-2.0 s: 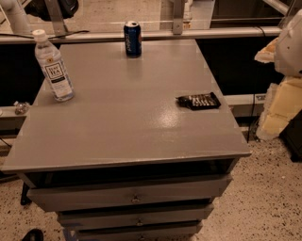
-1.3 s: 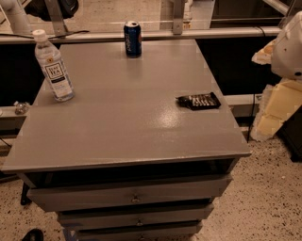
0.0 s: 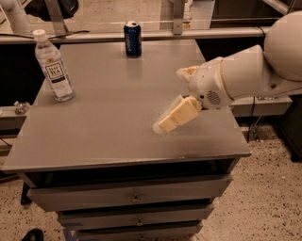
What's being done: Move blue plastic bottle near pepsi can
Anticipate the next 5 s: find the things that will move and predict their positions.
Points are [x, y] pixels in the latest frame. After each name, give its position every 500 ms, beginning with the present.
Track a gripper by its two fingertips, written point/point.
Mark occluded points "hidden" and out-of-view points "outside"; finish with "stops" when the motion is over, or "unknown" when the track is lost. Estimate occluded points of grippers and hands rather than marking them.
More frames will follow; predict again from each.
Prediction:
clear plastic tea bottle with white cap: [54, 66] [54, 66] [54, 66] [54, 66] [54, 66] [54, 66] [54, 66] [55, 65] [58, 61] [69, 59] [89, 55]
white robot gripper with yellow fingers: [156, 129]/[177, 72] [137, 127]/[162, 71] [126, 124]/[153, 70] [101, 115]/[130, 65] [78, 107]/[108, 62] [61, 101]/[93, 59] [47, 95]/[79, 56] [41, 85]/[65, 56] [47, 77]/[59, 59] [59, 75]/[71, 58] [80, 72]/[92, 54]

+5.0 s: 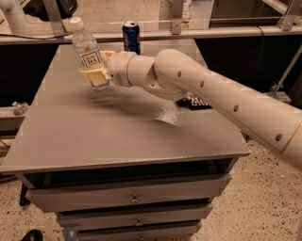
clear plastic tea bottle with white cap: [89, 55] [122, 52] [146, 48] [148, 45] [159, 37] [169, 29] [169, 25] [163, 27] [158, 26] [155, 30] [153, 32]
white robot gripper with yellow fingers: [80, 72]/[92, 54] [112, 71]/[124, 51] [134, 68]/[149, 48] [136, 65]/[151, 46] [147, 55]/[162, 38] [156, 43]/[171, 31] [157, 39]/[172, 28] [152, 40]/[166, 30] [147, 39]/[160, 29] [144, 42]/[157, 32] [143, 43]/[156, 33]

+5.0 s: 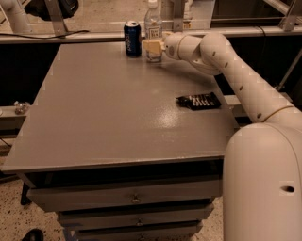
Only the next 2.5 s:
white robot gripper with yellow fingers: [143, 43]/[156, 33] [142, 44]/[156, 33] [142, 45]/[157, 33] [145, 48]/[170, 30] [148, 50]/[182, 27] [172, 50]/[207, 24]

